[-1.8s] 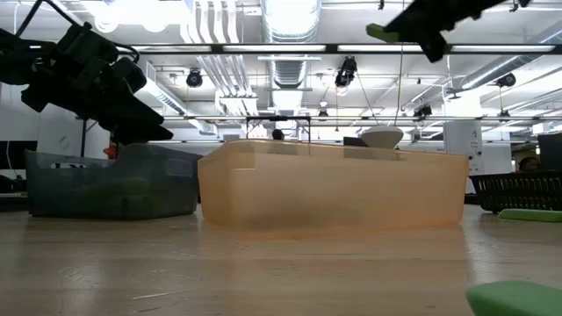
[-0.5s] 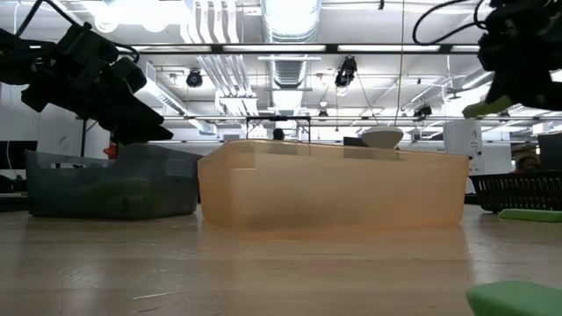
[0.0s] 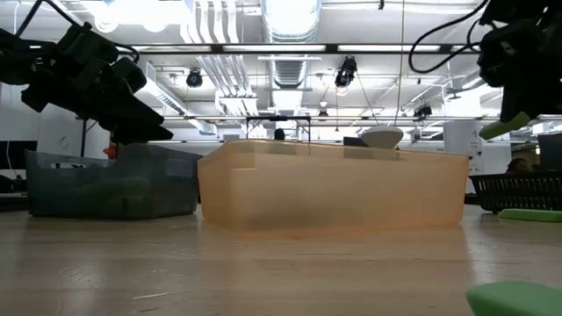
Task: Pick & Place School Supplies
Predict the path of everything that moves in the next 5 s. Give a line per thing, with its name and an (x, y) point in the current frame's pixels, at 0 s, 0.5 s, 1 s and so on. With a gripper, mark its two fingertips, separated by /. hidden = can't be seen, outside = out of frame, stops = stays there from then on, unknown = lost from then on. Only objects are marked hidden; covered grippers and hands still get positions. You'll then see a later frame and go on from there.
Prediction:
green eraser: (504, 126) (515, 144) (520, 140) (531, 154) (530, 166) hidden hidden hidden hidden hidden hidden
robot's right gripper: (507, 120)/(515, 127) (522, 139)/(524, 144) (529, 135)/(528, 141) (544, 148)/(543, 153) (531, 167)/(533, 169) (539, 193)/(544, 192) (530, 197)/(538, 196) (519, 184)/(529, 184) (469, 145)/(479, 152) (477, 162)/(489, 166) (478, 154)/(478, 154)

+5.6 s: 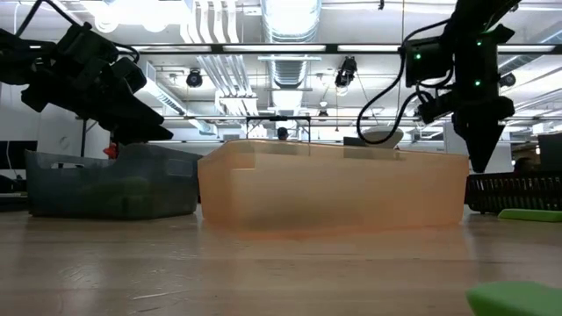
robot's right gripper: (479, 171)/(478, 170) (475, 178)/(474, 177) (473, 174)/(473, 174) (472, 161)/(472, 162) (450, 149)/(463, 153) (450, 150)/(468, 152) (465, 158)/(479, 159) (466, 179)/(479, 181) (470, 184)/(477, 185) (458, 181)/(462, 182) (447, 175)/(450, 176)

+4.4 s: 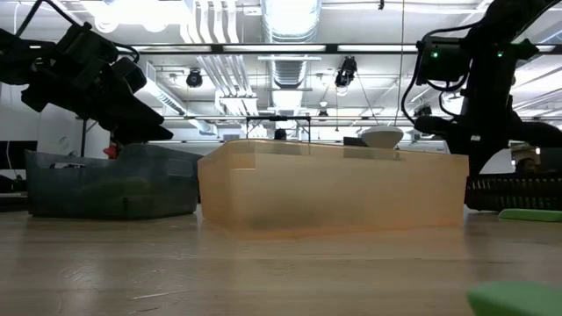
robot's right gripper: (463, 183)/(467, 184) (447, 175)/(450, 176) (446, 174)/(449, 176) (441, 172)/(451, 177) (409, 137)/(421, 142) (428, 113)/(438, 118) (486, 131)/(499, 133) (531, 144)/(536, 145) (514, 145)/(521, 148) (535, 197)/(544, 193) (541, 200)/(551, 194)

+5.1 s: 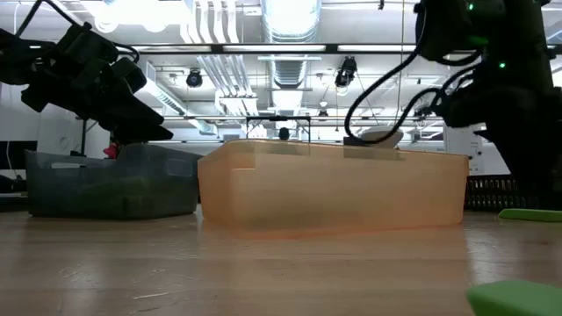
green eraser: (531, 215) (531, 215) (531, 215) (531, 215) (533, 213) (535, 210) (535, 210) (534, 209) (523, 192) (510, 153) (519, 116)
robot's right gripper: (533, 191)/(545, 187) (526, 193)/(548, 189) (524, 205)/(540, 202) (522, 212)/(538, 209) (534, 205)/(548, 202) (533, 215)/(547, 212) (536, 220)/(551, 217) (548, 220)/(553, 219) (539, 210)/(545, 209) (489, 147)/(496, 150) (519, 113)/(525, 114)

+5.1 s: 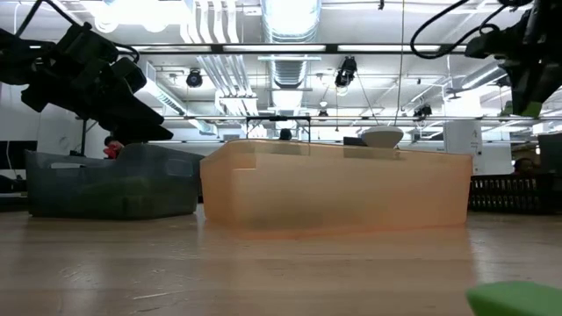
robot's right gripper: (520, 113)/(528, 113) (502, 126)/(513, 126) (486, 148)/(502, 148) (432, 121)/(442, 124) (361, 91)/(367, 97) (357, 100)/(367, 115) (361, 58)/(383, 83) outside/(384, 31) outside outside outside

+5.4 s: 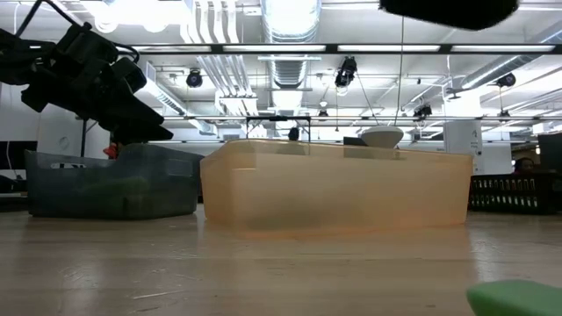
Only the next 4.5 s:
robot's right gripper: outside outside outside/(358, 22) outside/(372, 207) outside/(473, 279) outside/(480, 255) outside outside outside outside/(539, 136)

